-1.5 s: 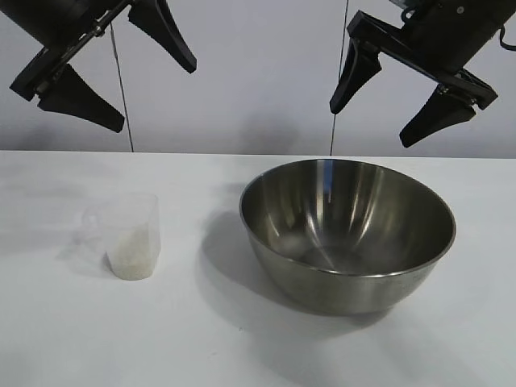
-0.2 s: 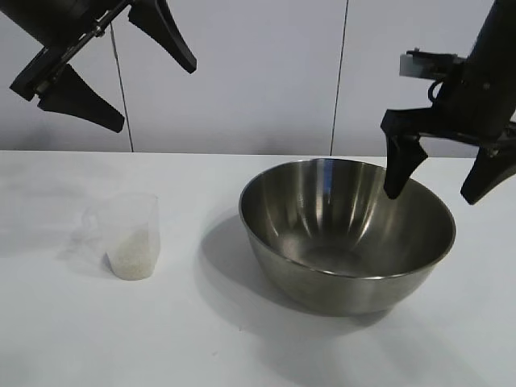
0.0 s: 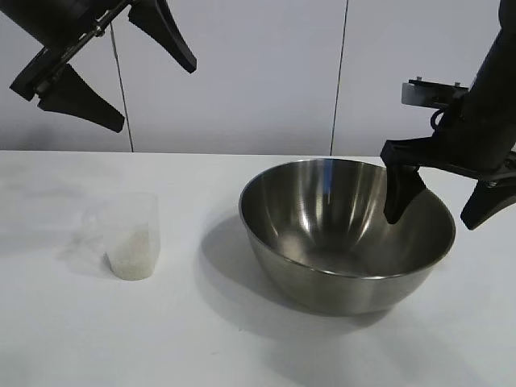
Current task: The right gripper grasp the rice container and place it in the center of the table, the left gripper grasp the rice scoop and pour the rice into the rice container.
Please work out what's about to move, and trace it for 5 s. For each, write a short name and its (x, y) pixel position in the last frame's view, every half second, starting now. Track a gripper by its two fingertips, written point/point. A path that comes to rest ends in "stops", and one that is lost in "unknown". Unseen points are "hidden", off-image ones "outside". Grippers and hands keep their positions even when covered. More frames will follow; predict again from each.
stainless steel bowl: (347, 235) (347, 235) (346, 235) (327, 235) (338, 209) (326, 206) (311, 219) (296, 233) (289, 237) stops
robot's right gripper: (411, 226)/(460, 230) (399, 244)/(444, 251) (419, 247)/(423, 248) (412, 235)/(413, 236) (426, 211)/(427, 212) (411, 208)/(411, 208) (383, 225)/(384, 225) (379, 236)/(379, 236) (354, 222)/(397, 238) (413, 142)/(460, 168) (425, 97)/(473, 124)

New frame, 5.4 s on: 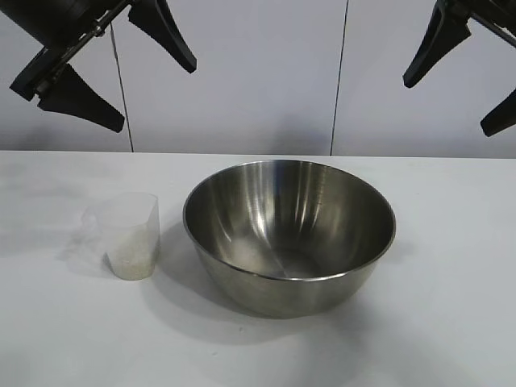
robot's left gripper: (131, 124)/(177, 88) (131, 123)/(177, 86) (132, 116)/(177, 82) (84, 11)/(130, 9) (50, 20)/(98, 39) (17, 163)/(66, 179) (27, 231)/(72, 251) (46, 255)/(88, 274) (60, 236)/(102, 254) (54, 233)/(97, 248) (62, 226)/(104, 236)
robot's right gripper: (425, 96)/(474, 125) (406, 95)/(455, 125) (405, 94)/(455, 124) (407, 95)/(457, 125) (410, 97)/(461, 126) (411, 98)/(462, 126) stops

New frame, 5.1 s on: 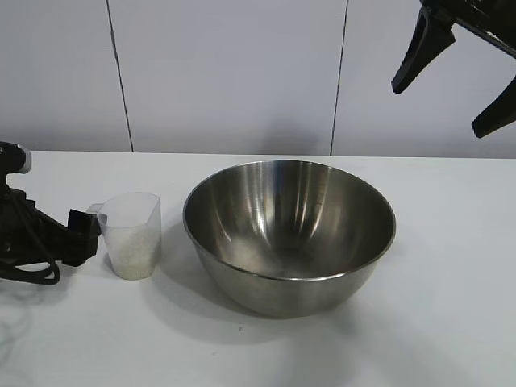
clear plastic measuring cup: (130, 235) (116, 232) (106, 232) (118, 230) (119, 189) (137, 126) (187, 119) (237, 112) (277, 126) (291, 158) (287, 153)
white rice: (133, 256) (120, 253) (111, 252) (122, 251) (124, 209) (137, 145) (181, 138) (225, 132) (265, 146) (281, 178) (293, 211)
robot's left gripper: (62, 226)/(104, 236) (74, 227)/(95, 232) (80, 228)/(90, 231) (99, 226)/(100, 227) (103, 190)/(104, 190) (117, 106)/(118, 107) (182, 67)/(182, 68) (235, 68)/(235, 69) (293, 83)/(293, 84) (320, 122)/(319, 123) (328, 115)/(327, 116)

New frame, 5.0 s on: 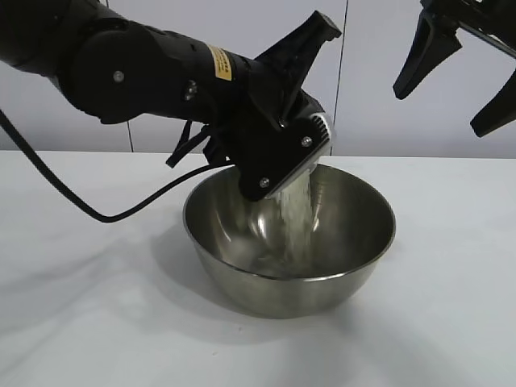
clear plastic measuring cup: (286, 152) (276, 152) (270, 182) (288, 166) hidden hidden hidden hidden (128, 172) (135, 220) (134, 239)
white rice: (294, 214) (283, 249) (284, 256) stops
robot's left gripper: (327, 115)/(326, 116) (326, 115)/(325, 116) (323, 160)/(322, 160) (339, 126)/(339, 126) outside outside outside (120, 89)/(121, 89) (108, 164)/(108, 164) (119, 212)/(119, 212) (118, 230)/(121, 231)

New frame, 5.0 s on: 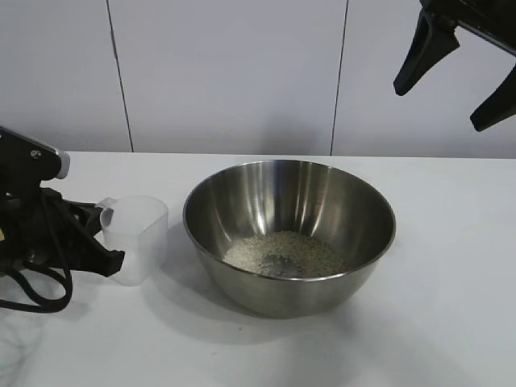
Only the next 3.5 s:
clear plastic measuring cup: (134, 239) (156, 243) stops
robot's left gripper: (118, 230)/(121, 231) (104, 227)/(136, 244) (64, 265)/(101, 284) (48, 191)/(90, 205) (57, 125)/(99, 132) (50, 94)/(94, 80) (98, 107)/(141, 81) (106, 119)/(148, 94)

